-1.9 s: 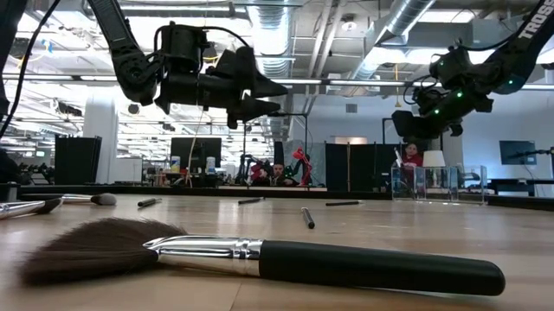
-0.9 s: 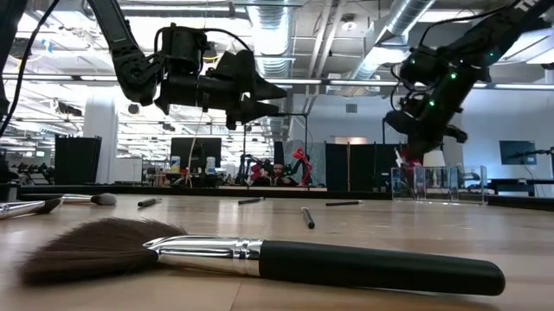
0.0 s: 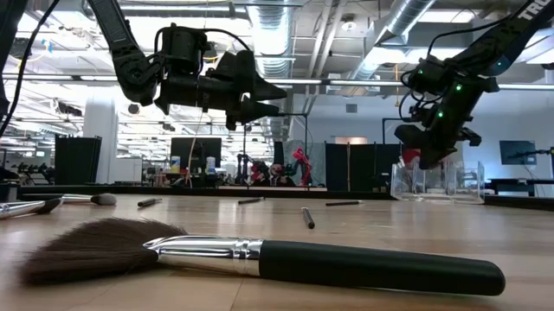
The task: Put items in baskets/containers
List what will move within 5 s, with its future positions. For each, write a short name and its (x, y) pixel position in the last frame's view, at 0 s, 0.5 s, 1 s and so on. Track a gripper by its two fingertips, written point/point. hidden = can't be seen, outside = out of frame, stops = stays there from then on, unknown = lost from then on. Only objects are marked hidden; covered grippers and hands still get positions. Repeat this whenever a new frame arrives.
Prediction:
robot's left gripper: (279, 108)/(286, 95) (279, 108)/(286, 95) (271, 128)/(280, 118) (245, 111)/(252, 107) (190, 152)/(192, 151) (120, 160)/(112, 159) (97, 172)/(84, 171) (77, 198)/(59, 201) (85, 196)/(68, 200) (79, 197)/(76, 198) (110, 168)/(110, 168)
robot's right gripper: (422, 169)/(422, 169) (414, 167)/(414, 167) (402, 161)/(402, 161) (378, 140)/(378, 140) (366, 127)/(366, 127) (369, 132)/(369, 132) (380, 142)/(380, 142) (380, 141)/(380, 141) (380, 140)/(380, 140) (376, 138)/(376, 138) (375, 137)/(375, 137)

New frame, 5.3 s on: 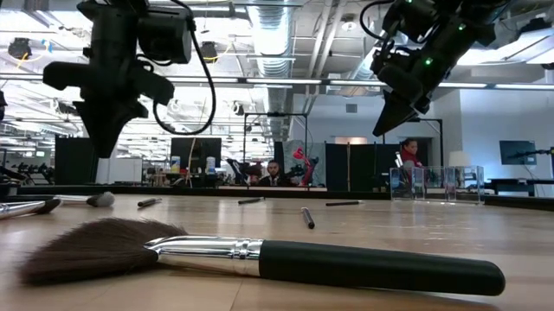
round-headed makeup brush: (60, 200) (61, 200) (61, 200) (71, 193) (107, 162) (254, 31) (299, 29) (299, 24) stops
robot's left gripper: (103, 156)/(102, 156) (92, 193)/(78, 193) (85, 209)/(75, 211) (85, 207)/(82, 208) (144, 153)/(142, 153) (260, 17)/(260, 13) (299, 9)/(298, 5) (303, 1)/outside outside stops
robot's right gripper: (375, 136)/(375, 136) (375, 135)/(375, 135) (375, 135)/(375, 135) (375, 134)/(375, 134) (374, 133)/(374, 133) (330, 71)/(330, 71) (325, 25)/(323, 34) (325, 18)/(322, 34) (304, 26)/(303, 42) (308, 13)/(303, 31) (299, 8)/(294, 27)

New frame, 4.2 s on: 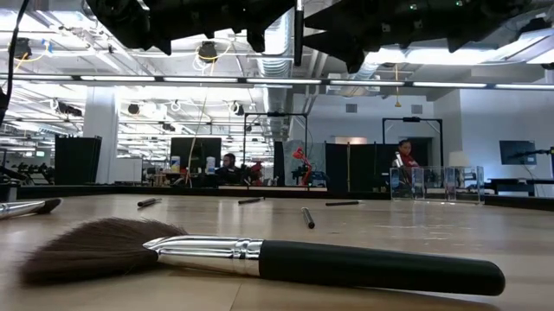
round-headed makeup brush: (299, 18) (299, 21) (299, 23) (299, 25) (303, 35) (330, 65) (387, 98) (418, 122) (427, 137) (433, 149) (436, 165)
robot's left gripper: outside outside outside outside (305, 18)/(304, 7) (280, 22)/(279, 3) (262, 48)/(266, 37) (254, 62)/(258, 55) (253, 61)/(257, 53) stops
robot's right gripper: (305, 22)/(302, 39) (307, 3)/(302, 23) (290, 15)/(286, 33) (288, 22)/(287, 26) (287, 28)/(286, 31) (317, 62)/(318, 64) (380, 103)/(383, 103) (415, 130)/(419, 130) (430, 146)/(434, 146) (430, 154)/(434, 154) (433, 167)/(437, 167)

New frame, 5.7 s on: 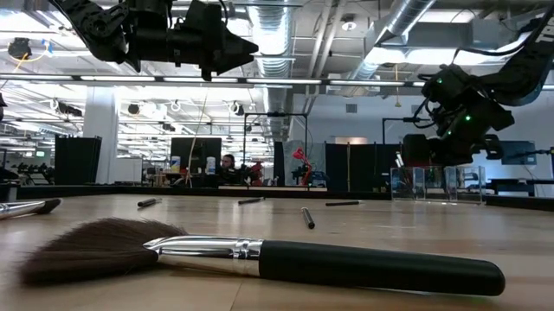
robot's left gripper: (254, 57)/(258, 49) (254, 62)/(258, 53) (245, 90)/(251, 82) (239, 108)/(247, 102) (239, 128)/(248, 124) (256, 168)/(264, 165) (251, 180)/(262, 180) (253, 174)/(264, 174) (242, 164)/(252, 163) (245, 169)/(256, 169) (249, 187)/(261, 188)
robot's right gripper: (433, 168)/(438, 167) (433, 167)/(438, 167) (428, 166)/(443, 166) (411, 126)/(427, 128) (380, 84)/(390, 87) (363, 78)/(370, 80) (361, 80)/(369, 82) (361, 80)/(369, 82) (360, 75)/(367, 77) (368, 52)/(374, 56) (374, 55)/(379, 60)

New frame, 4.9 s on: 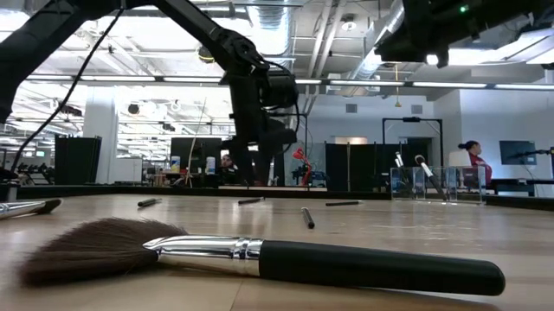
thin black makeup brush: (252, 200) (249, 200) (232, 200) (225, 199) (225, 199) (249, 164) (274, 129) (311, 107) (303, 95) (294, 84) (295, 89)
robot's left gripper: (250, 183)/(262, 184) (245, 197)/(255, 200) (238, 198)/(240, 199) (238, 199)/(239, 200) (237, 201)/(240, 203) (239, 195)/(240, 195) (289, 117)/(289, 117) (326, 89)/(326, 89) (304, 72)/(304, 71) (290, 60)/(290, 60) (291, 60)/(290, 59)
robot's right gripper: (374, 54)/(379, 59) (375, 55)/(380, 61) (378, 58)/(382, 63) (378, 58)/(382, 63) (378, 58)/(382, 63) (380, 63)/(384, 68) (384, 75)/(388, 78) (379, 82)/(382, 86) (327, 80)/(330, 87) (294, 77)/(297, 88) (283, 73)/(285, 82)

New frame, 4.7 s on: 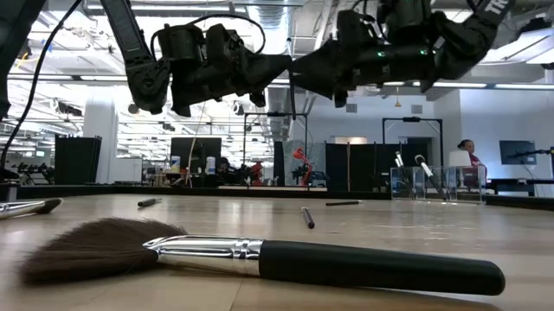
thin black makeup brush: (292, 79) (297, 95) (303, 110) (334, 120) (392, 126) (401, 143) (402, 156) (402, 167) (403, 176) stops
robot's left gripper: (291, 60)/(290, 59) (291, 61)/(290, 60) (291, 77)/(290, 73) (267, 80)/(267, 70) (268, 80)/(270, 71) (268, 80)/(270, 71) (268, 80)/(270, 71) (268, 80)/(270, 71) (268, 82)/(270, 73) (268, 85)/(270, 76) (273, 105)/(277, 97)
robot's right gripper: (287, 70)/(289, 81) (284, 77)/(286, 83) (288, 86)/(288, 86) (334, 109)/(334, 110) (390, 128)/(391, 128) (401, 139)/(402, 139) (395, 154)/(397, 155) (396, 161)/(400, 161) (385, 146)/(389, 147) (362, 126)/(365, 127) (343, 142)/(346, 143)

